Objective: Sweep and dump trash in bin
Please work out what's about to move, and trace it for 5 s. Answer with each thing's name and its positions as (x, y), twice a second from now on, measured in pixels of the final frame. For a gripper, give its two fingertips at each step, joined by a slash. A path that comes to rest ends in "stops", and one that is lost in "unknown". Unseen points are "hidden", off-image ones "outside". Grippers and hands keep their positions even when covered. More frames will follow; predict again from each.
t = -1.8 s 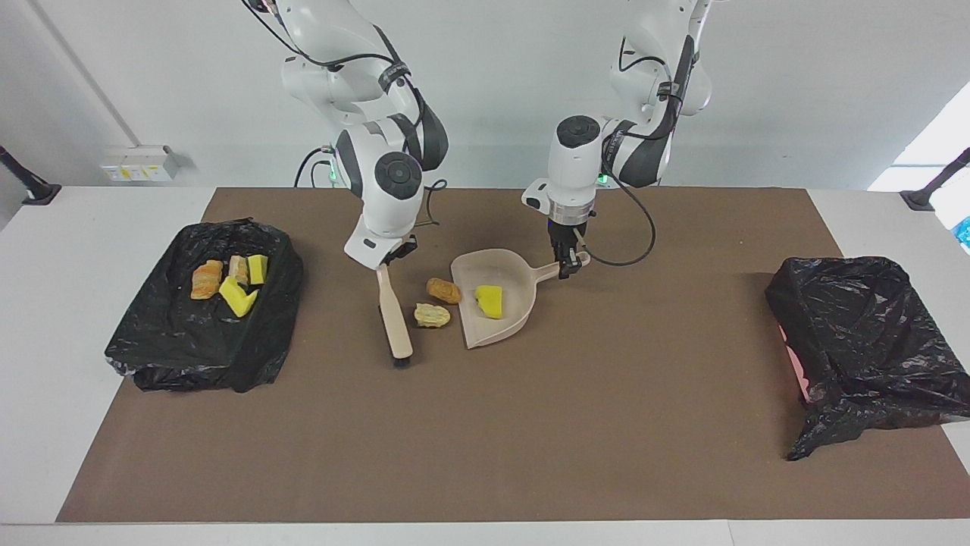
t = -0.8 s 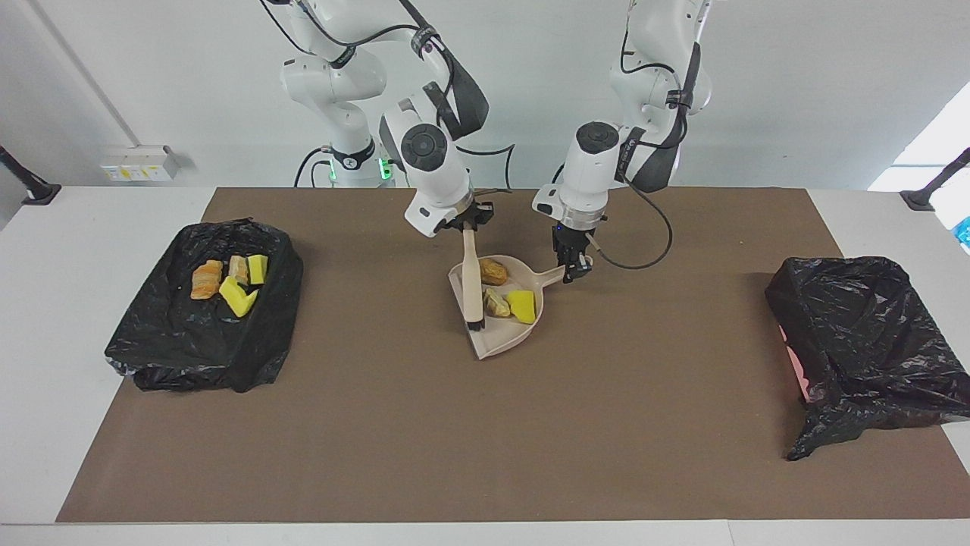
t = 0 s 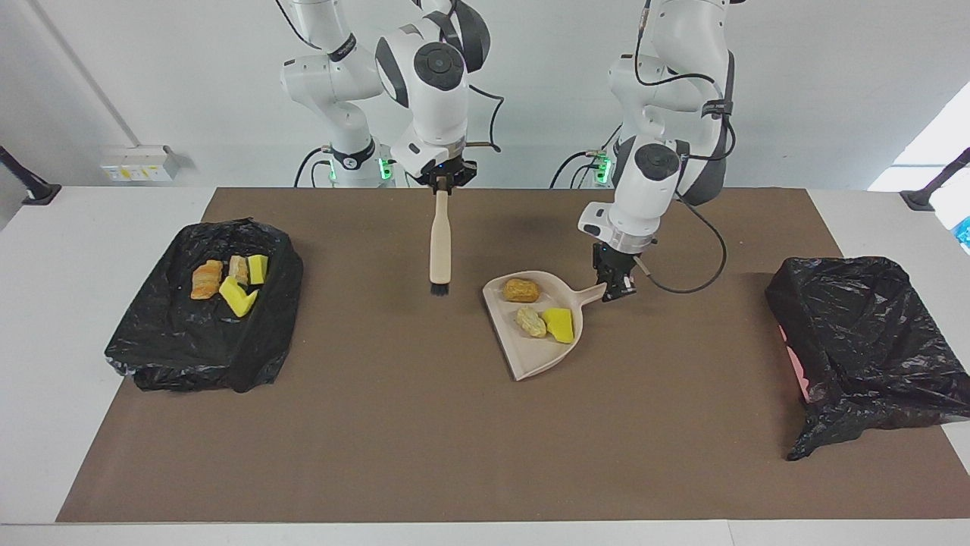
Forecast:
beige hand brush: (440, 241) (457, 237) (470, 235) stops
beige dustpan: (535, 320) (595, 324) (661, 326) (751, 314) (837, 291) (900, 295) (929, 302) (945, 288) (942, 287) (909, 298) (806, 319)
brown bread piece: (520, 290) (574, 289) (637, 286) (726, 275) (812, 255) (868, 262) (862, 287) (832, 302) (824, 307) (828, 309) hidden
pale golden pastry piece: (530, 322) (588, 326) (652, 327) (742, 316) (830, 295) (885, 301) (860, 336) (849, 347) (849, 347) (849, 347) hidden
yellow sponge piece: (558, 323) (618, 328) (686, 331) (777, 322) (866, 300) (931, 301) (952, 309) (940, 313) (922, 318) (910, 323) (912, 323)
robot's left gripper: (601, 292)/(607, 302) (657, 305)/(665, 317) (737, 289)/(747, 302) (825, 285)/(835, 298) (922, 262)/(934, 274) outside outside outside outside outside (890, 255)/(904, 267)
robot's right gripper: (439, 190)/(450, 190) (465, 189)/(475, 189) (467, 194)/(477, 194) (468, 203)/(480, 203) (457, 208)/(494, 208) (415, 230)/(457, 233) (344, 228)/(391, 232) (257, 208)/(307, 215) (202, 160)/(256, 165) (208, 163)/(260, 168) (211, 163)/(263, 168)

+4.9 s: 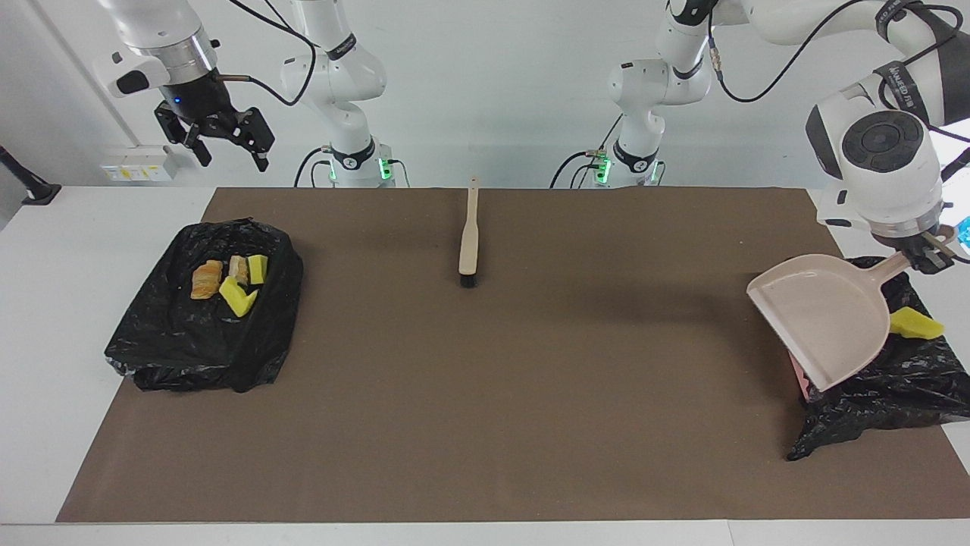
beige dustpan: (824, 315) (749, 334) (670, 352) (584, 364) (524, 367) (513, 376) (518, 384) stops
robot's left gripper: (916, 250)/(930, 262) (803, 265)/(818, 274) (694, 286)/(709, 290) (586, 291)/(601, 293) (518, 290)/(532, 293) (506, 308)/(520, 309) (510, 318)/(539, 318) (565, 319)/(611, 315) (667, 323)/(716, 322) (740, 274)/(792, 280) (764, 232)/(820, 239)

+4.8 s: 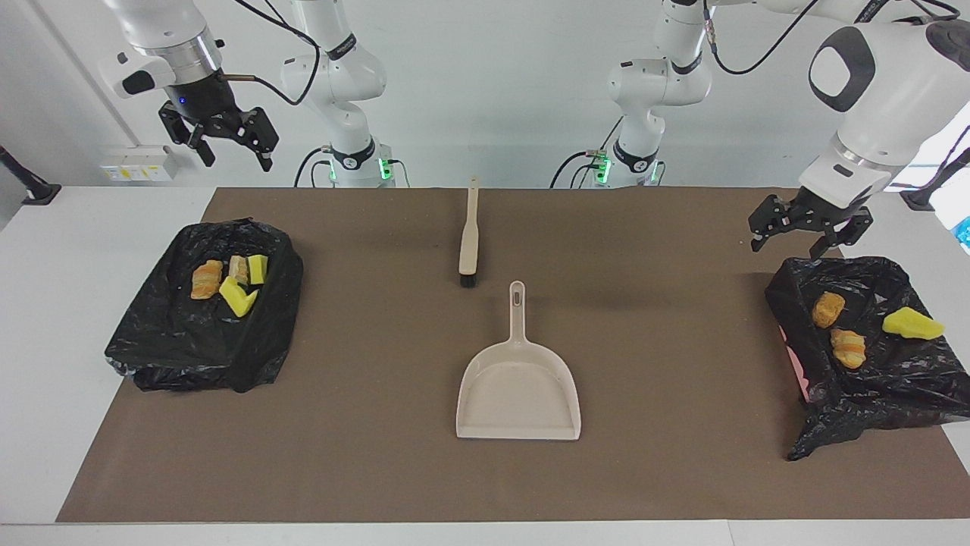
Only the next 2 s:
robot's left gripper: (758, 249)/(813, 256) (762, 222)/(817, 229) stops

